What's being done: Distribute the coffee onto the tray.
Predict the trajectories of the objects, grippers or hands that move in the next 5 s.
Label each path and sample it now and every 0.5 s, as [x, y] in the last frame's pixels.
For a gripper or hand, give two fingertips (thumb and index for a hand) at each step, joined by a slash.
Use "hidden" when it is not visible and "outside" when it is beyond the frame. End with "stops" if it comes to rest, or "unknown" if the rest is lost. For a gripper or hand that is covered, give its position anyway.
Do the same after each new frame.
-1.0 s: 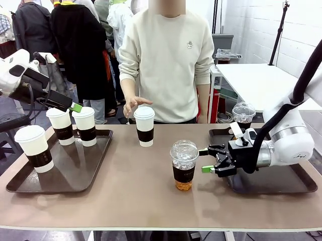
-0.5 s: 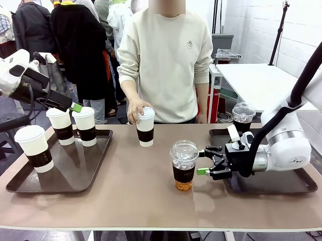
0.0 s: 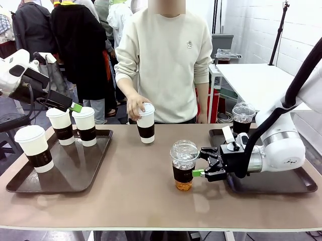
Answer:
white paper cup with black sleeve: [145, 123] [137, 110] [115, 111] [94, 111] [79, 119] [73, 133] [68, 142] [67, 146] stops
clear plastic iced coffee cup: [184, 165] [184, 165] [184, 164] [183, 164] [183, 164] [197, 155] [222, 140] [244, 136] [248, 139] [248, 143] [247, 146]
right gripper: [193, 174]/[187, 155] [190, 176]/[185, 157] [186, 176]/[182, 157] [181, 176]/[180, 158] [181, 174]/[180, 160] [193, 164]/[193, 152] [218, 150]/[217, 139] [239, 143]/[237, 133] [243, 147]/[241, 136] [244, 152]/[241, 141] [244, 155]/[242, 143]
hand on the left: [152, 104]/[144, 111] [142, 90]/[137, 96] [124, 93]/[112, 96] [106, 96]/[88, 96] [91, 104]/[70, 101] [85, 119]/[57, 122] [82, 129]/[50, 134] [85, 131]/[47, 138] [126, 117]/[107, 122] [153, 113]/[149, 115] [147, 125]/[141, 129]
hand on the right: [198, 123]/[201, 128] [199, 123]/[202, 127] [200, 122]/[203, 127] [201, 122]/[204, 127] [201, 122]/[204, 127] [201, 122]/[204, 126] [200, 121]/[203, 125] [200, 121]/[203, 125] [203, 123]/[206, 128] [205, 125]/[209, 130] [206, 126]/[209, 131]

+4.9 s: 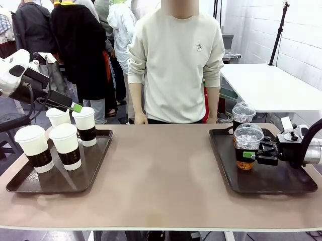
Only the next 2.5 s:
right gripper: [243, 155]/[241, 143] [247, 156]/[244, 144] [251, 158]/[247, 145] [255, 159]/[250, 146] [258, 160]/[252, 146] [258, 160]/[253, 147]

